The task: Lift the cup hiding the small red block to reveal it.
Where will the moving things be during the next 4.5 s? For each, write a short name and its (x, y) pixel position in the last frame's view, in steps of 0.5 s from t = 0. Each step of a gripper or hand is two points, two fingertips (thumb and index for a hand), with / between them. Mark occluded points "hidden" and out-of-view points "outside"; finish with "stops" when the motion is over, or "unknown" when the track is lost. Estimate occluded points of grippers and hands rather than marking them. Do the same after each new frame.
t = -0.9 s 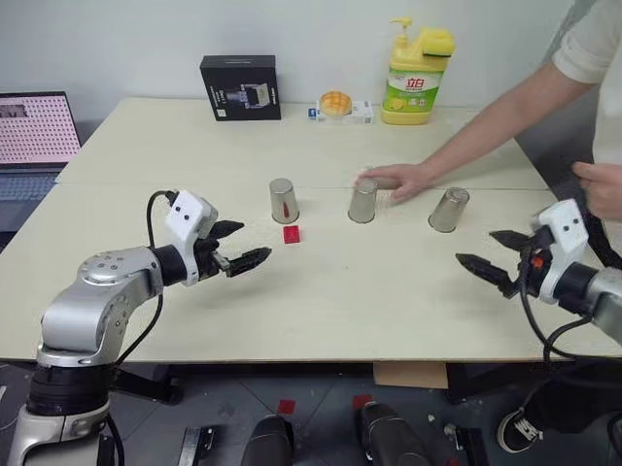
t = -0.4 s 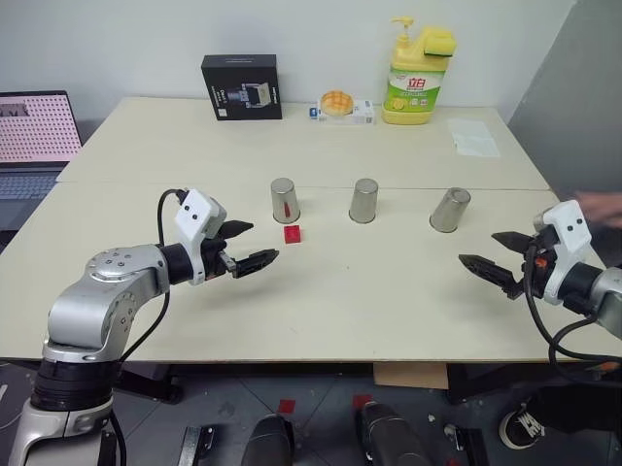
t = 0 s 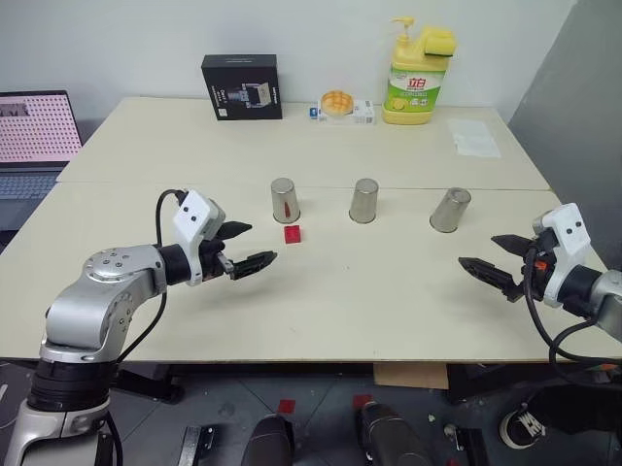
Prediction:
steel cup: (285, 201) (285, 201) (285, 201) (314, 203) (342, 206) (365, 208) (364, 208) stops
steel cup: (363, 201) (363, 201) (363, 201) (331, 201) (298, 202) (272, 202) stops
left gripper: (252, 226)/(277, 254) (251, 227)/(276, 254) (248, 228)/(272, 256) (250, 228)/(273, 256) (251, 228)/(275, 256) (253, 228)/(276, 256) (259, 233)/(282, 263) (271, 235)/(295, 265) (272, 233)/(297, 263) (274, 231)/(299, 261)
right gripper: (491, 238)/(459, 258) (491, 238)/(459, 258) (489, 240)/(457, 261) (488, 240)/(456, 262) (487, 241)/(455, 263) (487, 241)/(454, 263) (435, 239)/(405, 258) (402, 224)/(373, 239) (388, 210)/(361, 224) (375, 196)/(349, 208)
hand on the left: outside outside (376, 138)/(365, 132) outside outside outside (473, 166)/(467, 158) (519, 175)/(513, 169) outside outside
hand on the right: outside outside outside outside outside (275, 195)/(250, 204) (507, 156)/(499, 174) outside outside outside

